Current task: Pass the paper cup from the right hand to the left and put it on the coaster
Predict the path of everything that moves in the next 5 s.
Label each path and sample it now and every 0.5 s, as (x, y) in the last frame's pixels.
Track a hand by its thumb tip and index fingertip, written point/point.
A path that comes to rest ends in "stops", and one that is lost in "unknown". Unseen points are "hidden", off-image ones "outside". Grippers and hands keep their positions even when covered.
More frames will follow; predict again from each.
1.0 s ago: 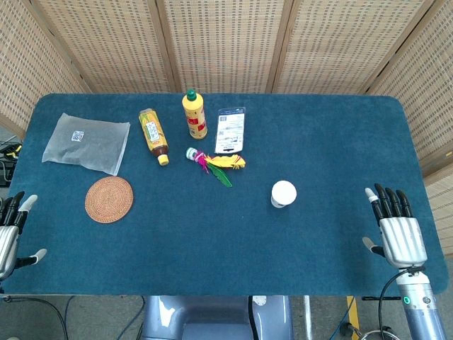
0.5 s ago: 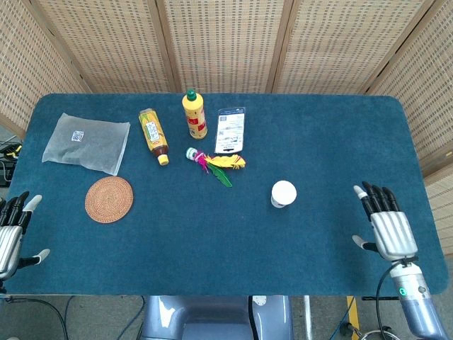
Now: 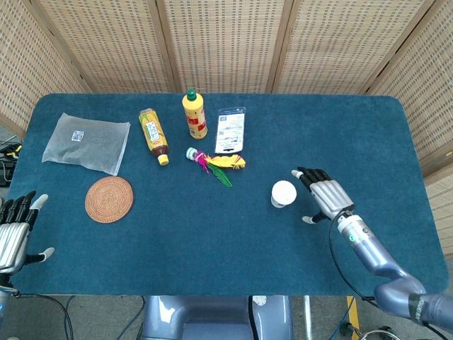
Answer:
white paper cup: (283, 194) (283, 194) (256, 199) (213, 207) (195, 206) (200, 205) (200, 205) (200, 205) (199, 206) (192, 206) (152, 191)
left robot hand: (52, 250)/(46, 196) (52, 249)/(46, 195) (51, 249)/(44, 195) (49, 248)/(41, 194) (47, 247)/(40, 193) (47, 248)/(40, 193) (76, 229)/(81, 176) (151, 222)/(179, 183) (182, 219)/(214, 189) (180, 216)/(202, 194) (142, 202)/(160, 175)
right robot hand: (304, 219)/(293, 172) (293, 210)/(283, 171) (265, 211)/(257, 181) (222, 216)/(214, 189) (204, 217)/(195, 189) (222, 225)/(205, 178) (321, 210)/(307, 167) (352, 222)/(351, 175) (364, 222)/(369, 173) (365, 221)/(370, 173) (360, 223)/(364, 175)

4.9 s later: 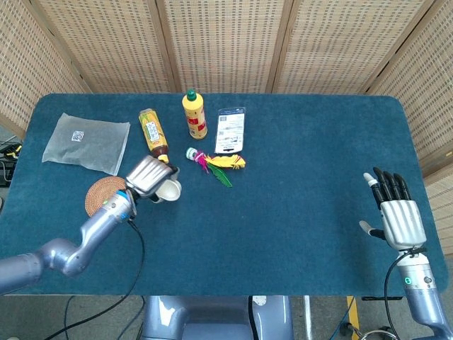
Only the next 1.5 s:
white paper cup: (168, 190) (103, 195) stops
left robot hand: (157, 201)/(177, 174) (95, 207)/(107, 178) (95, 209)/(107, 180) (95, 209)/(107, 175)

